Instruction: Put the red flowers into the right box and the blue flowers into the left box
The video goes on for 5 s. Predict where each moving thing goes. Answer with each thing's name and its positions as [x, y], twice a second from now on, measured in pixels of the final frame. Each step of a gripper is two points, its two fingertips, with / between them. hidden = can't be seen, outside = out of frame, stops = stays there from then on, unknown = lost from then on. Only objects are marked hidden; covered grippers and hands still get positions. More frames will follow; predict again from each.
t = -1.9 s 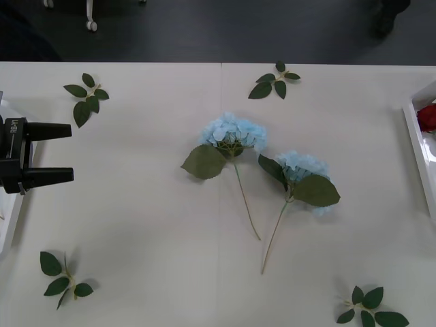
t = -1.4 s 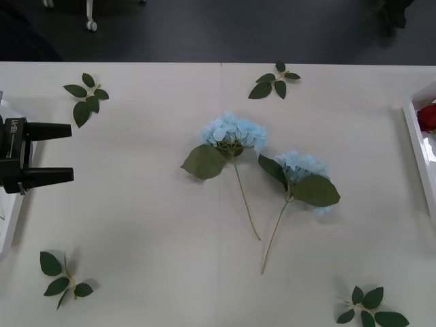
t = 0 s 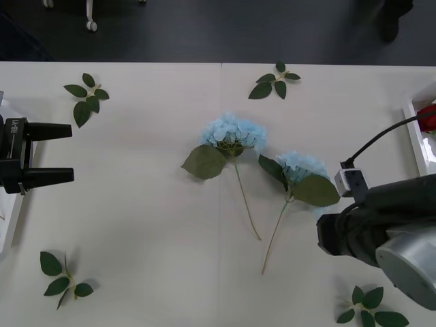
blue hydrangea flower: [299, 189] [299, 189] [299, 189] [298, 189] [293, 187] [295, 187] [295, 187] [299, 183] [307, 174] [336, 147] [355, 91]
robot's right gripper: [322, 232]/[342, 231] [295, 224]/[314, 226] [282, 218]/[299, 220] [276, 216]/[292, 218] [270, 218]/[286, 220] [267, 212]/[291, 217] [268, 211]/[292, 216] [271, 217]/[282, 219] [277, 219]/[277, 219] [333, 191]/[333, 191] [348, 147]/[348, 147]

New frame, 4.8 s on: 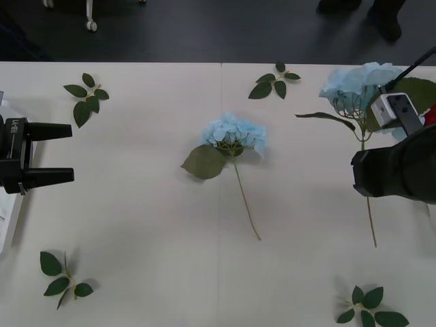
blue hydrangea flower: [371, 117] [332, 52] [253, 49] [149, 87] [78, 83] [72, 92] [72, 92] [87, 76] [91, 67] [47, 52] [3, 68]
robot's left gripper: [72, 172]/[71, 133] [72, 172]/[71, 133] [74, 176]/[74, 139] [87, 180]/[91, 144] [101, 189]/[107, 151] [122, 189]/[127, 153] [138, 179]/[140, 166] [143, 173]/[143, 173] [141, 172]/[141, 171] [103, 159]/[103, 159] [20, 167]/[20, 167]
robot's right gripper: [360, 170]/[361, 170] [322, 111]/[322, 111] [252, 109]/[252, 109] [170, 147]/[170, 147] [112, 141]/[112, 141] [106, 147]/[107, 147] [106, 147]/[107, 147] [104, 152]/[109, 143] [91, 174]/[120, 123] [103, 181]/[131, 130] [204, 180]/[232, 133]

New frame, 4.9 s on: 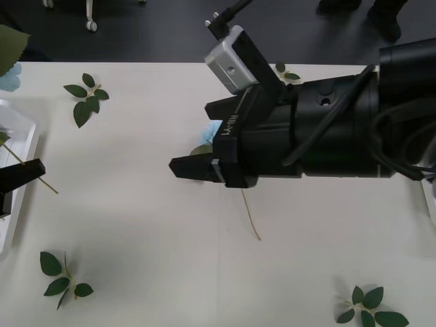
blue hydrangea flower: [3, 68] hidden hidden hidden hidden hidden hidden [29, 163] stops
blue hydrangea flower: [228, 154] [228, 154] [228, 154] [228, 154] [226, 154] [221, 153] [216, 152] [214, 131] [217, 80] [198, 56] [110, 112]
robot's left gripper: [36, 166]/[36, 166] outside outside outside outside outside outside [13, 191]/outside [34, 205]/[29, 167] [48, 194]/[47, 150] [67, 196]/[66, 154]
robot's right gripper: [180, 163]/[211, 115] [244, 201]/[279, 169] [224, 201]/[264, 183] [220, 201]/[257, 188] [215, 193]/[249, 182] [219, 191]/[250, 181] [229, 186]/[231, 185] [219, 173]/[219, 173] [241, 126]/[241, 126] [235, 104]/[236, 104] [142, 177]/[143, 177]

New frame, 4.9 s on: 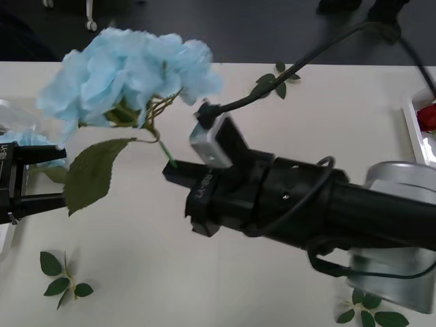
blue hydrangea flower: [129, 109] [63, 110] [49, 96] [48, 95] [48, 94] [46, 98] [42, 104] [40, 74] hidden hidden hidden
robot's left gripper: [65, 196]/[65, 154] [73, 206]/[76, 162] [81, 215]/[90, 181] [108, 204]/[118, 170] [131, 208]/[140, 175] [152, 190]/[154, 179] [158, 187]/[158, 187] [153, 184]/[153, 184] [125, 176]/[126, 176] [37, 172]/[37, 172] outside
robot's right gripper: [160, 170]/[161, 170] [99, 160]/[99, 160] [85, 156]/[85, 155] [83, 155]/[83, 155] [83, 155]/[83, 155] [83, 155]/[83, 155] [84, 155]/[85, 154] [70, 176]/[98, 135] [67, 184]/[105, 128] [115, 147]/[153, 99] [205, 129]/[243, 100]

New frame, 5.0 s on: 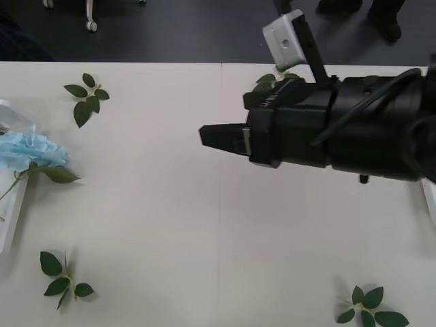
robot's left gripper: outside outside outside outside outside outside outside [5, 179]/outside [59, 186]/[38, 152] [69, 183]/[67, 137] [77, 180]/[77, 140]
robot's right gripper: [205, 129]/[243, 100] [270, 158]/[301, 131] [298, 173]/[312, 128] [320, 191]/[326, 143] stops

